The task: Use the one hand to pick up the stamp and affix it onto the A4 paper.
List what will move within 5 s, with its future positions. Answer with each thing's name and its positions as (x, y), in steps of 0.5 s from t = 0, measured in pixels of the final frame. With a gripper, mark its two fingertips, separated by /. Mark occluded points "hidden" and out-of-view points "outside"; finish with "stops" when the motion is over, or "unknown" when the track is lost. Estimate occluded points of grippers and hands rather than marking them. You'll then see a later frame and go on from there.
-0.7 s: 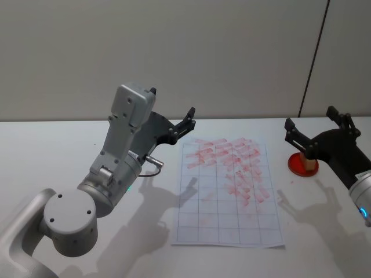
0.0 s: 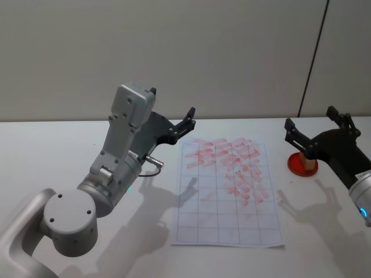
wooden stamp: (308, 159) (308, 159) (308, 159) (308, 159) (308, 159) (308, 159) (308, 159) (309, 159) (310, 161) (311, 159) (304, 138)
robot's right gripper: (288, 124)/(327, 112) (288, 124)/(327, 112) (292, 128)/(331, 117) (304, 139)/(343, 130) (307, 149)/(344, 141) (304, 156)/(339, 149) (301, 159)/(327, 153) (304, 161)/(315, 158) (307, 165)/(314, 163) (308, 167)/(316, 165) (303, 140)/(310, 138)

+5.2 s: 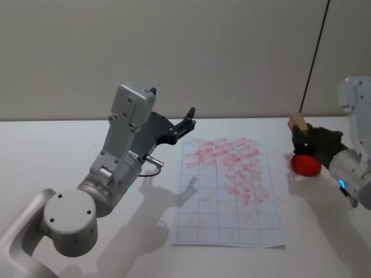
wooden stamp: (299, 126) (268, 147) (246, 173) (251, 189) (256, 193) (257, 192) (271, 179) (287, 164) (304, 148) (306, 153) (308, 158)
robot's right gripper: (294, 130)/(302, 128) (264, 142)/(272, 140) (243, 180)/(250, 177) (250, 197)/(257, 193) (256, 204)/(263, 200) (257, 204)/(264, 200) (256, 173)/(263, 170) (274, 144)/(282, 141) (300, 156)/(309, 154) (306, 161)/(314, 159) (300, 159)/(314, 157)

